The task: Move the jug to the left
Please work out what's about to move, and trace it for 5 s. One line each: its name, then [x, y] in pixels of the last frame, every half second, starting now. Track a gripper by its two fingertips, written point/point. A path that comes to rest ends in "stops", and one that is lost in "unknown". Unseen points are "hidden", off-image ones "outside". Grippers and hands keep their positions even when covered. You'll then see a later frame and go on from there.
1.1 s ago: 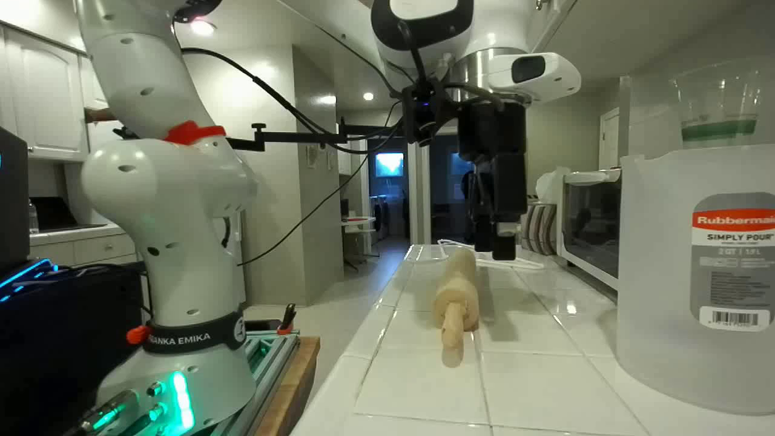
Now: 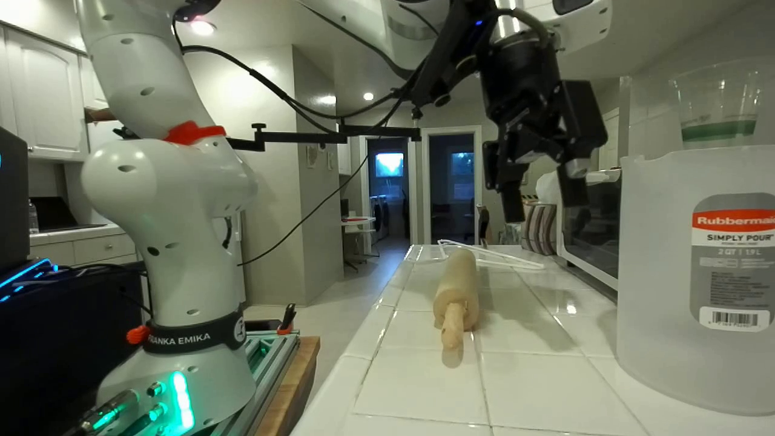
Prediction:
translucent Rubbermaid jug: [707, 277] [707, 277] [707, 277] [706, 277] [704, 277] [710, 259] [699, 245] [673, 216] [626, 225] [580, 234] [552, 245]
gripper: [573, 208]/[517, 222] [659, 130]/[565, 173] [671, 127]/[577, 167] [660, 170]/[571, 192] [637, 197]/[591, 205] [625, 198]/[619, 199] [604, 191]/[598, 192] [576, 161]/[571, 163] [517, 170]/[512, 171] [477, 179]/[473, 179] [485, 181]/[480, 182]

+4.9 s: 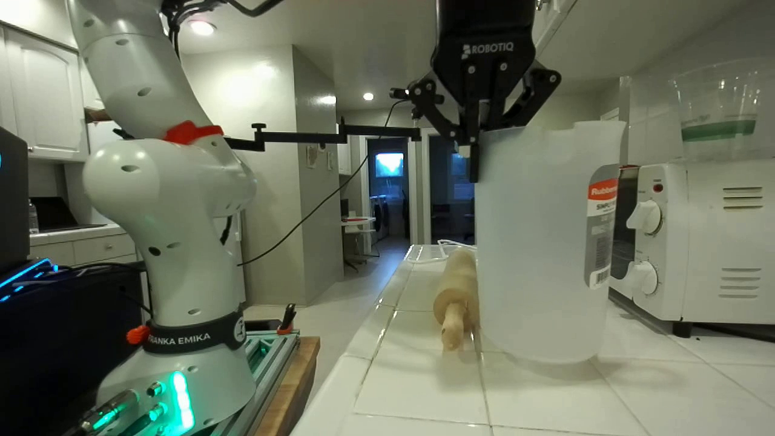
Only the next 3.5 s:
translucent Rubbermaid jug: [546, 241] [567, 256] [587, 272] [602, 283] [606, 284] stops
gripper: [479, 180]/[474, 180] [500, 190]/[495, 190] [514, 201]/[509, 202] [523, 210]/[517, 211] [560, 198]/[511, 206] [663, 104]/[549, 134] [659, 53]/[542, 97] [577, 82]/[499, 115]

